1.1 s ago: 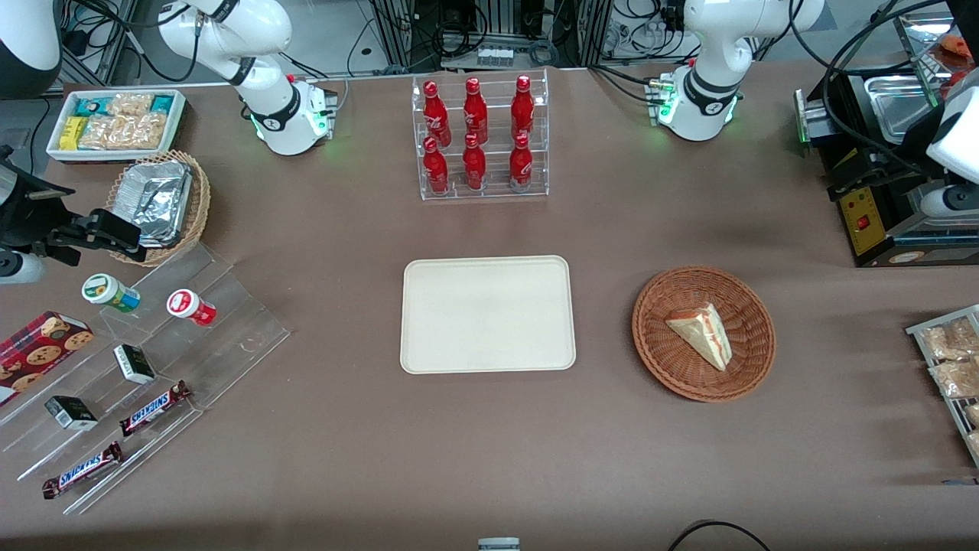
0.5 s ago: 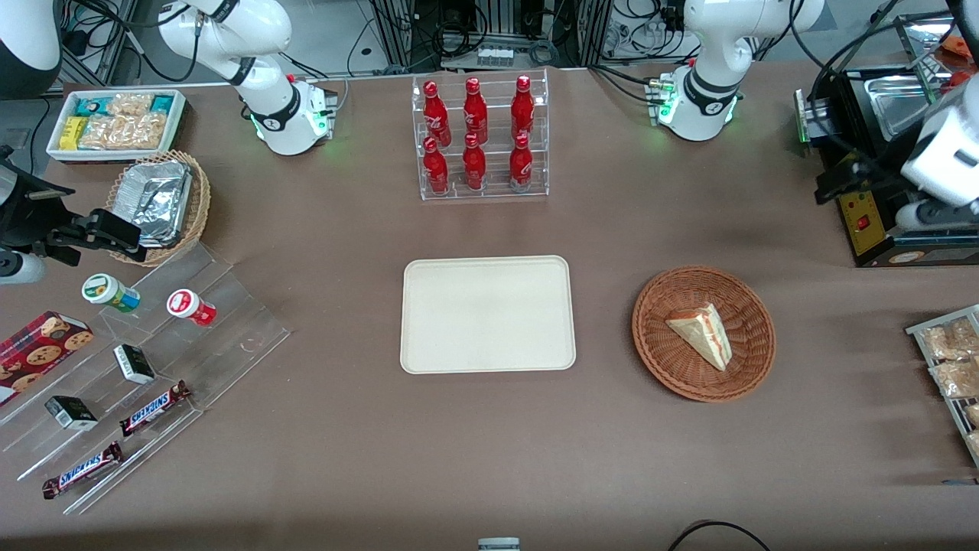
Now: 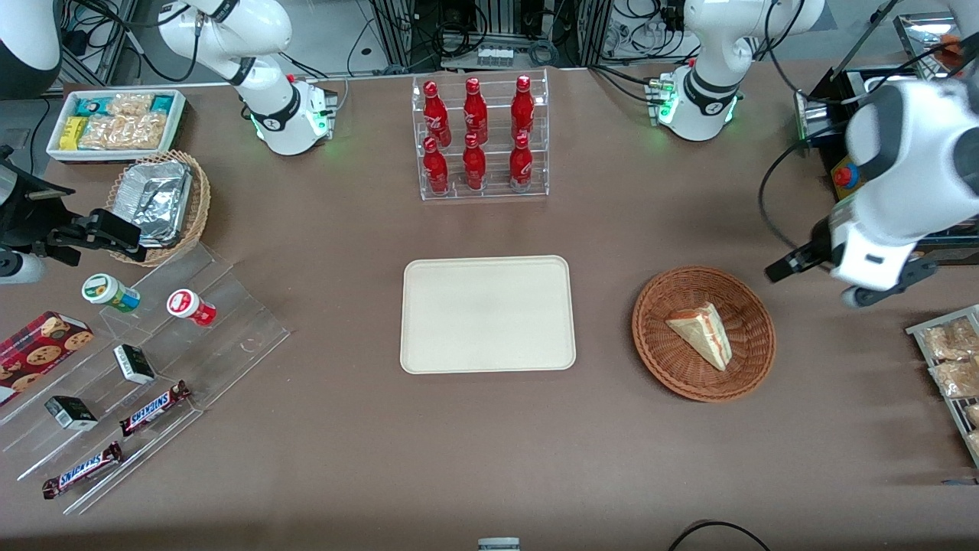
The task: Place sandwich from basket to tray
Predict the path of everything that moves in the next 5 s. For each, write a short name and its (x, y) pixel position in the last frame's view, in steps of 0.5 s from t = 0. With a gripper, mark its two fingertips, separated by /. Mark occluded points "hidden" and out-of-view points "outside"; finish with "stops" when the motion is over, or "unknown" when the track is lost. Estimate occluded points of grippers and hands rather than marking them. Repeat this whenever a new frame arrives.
triangular sandwich: (702, 334) (702, 334) (702, 334) (704, 324) (707, 315) (673, 306) (579, 299) (540, 298) (516, 300) (491, 301) (485, 302)
gripper: (772, 276)/(815, 254) (718, 315)/(746, 285) (703, 329)/(729, 299) (695, 331)/(718, 305) (704, 326)/(713, 317) (682, 279)/(688, 275) (570, 262)/(577, 260) (503, 276)/(510, 275) (485, 285)/(491, 284) (482, 285)/(490, 284) (470, 287)/(502, 281)

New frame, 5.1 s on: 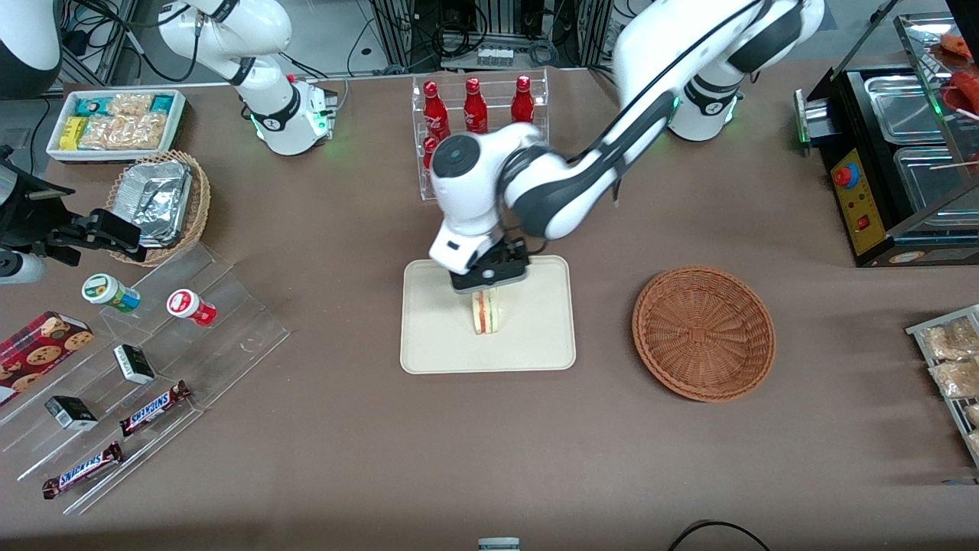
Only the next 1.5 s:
gripper: (474, 286)/(515, 276) (583, 278)/(633, 254) (716, 272)/(770, 248) (808, 247)/(865, 231)

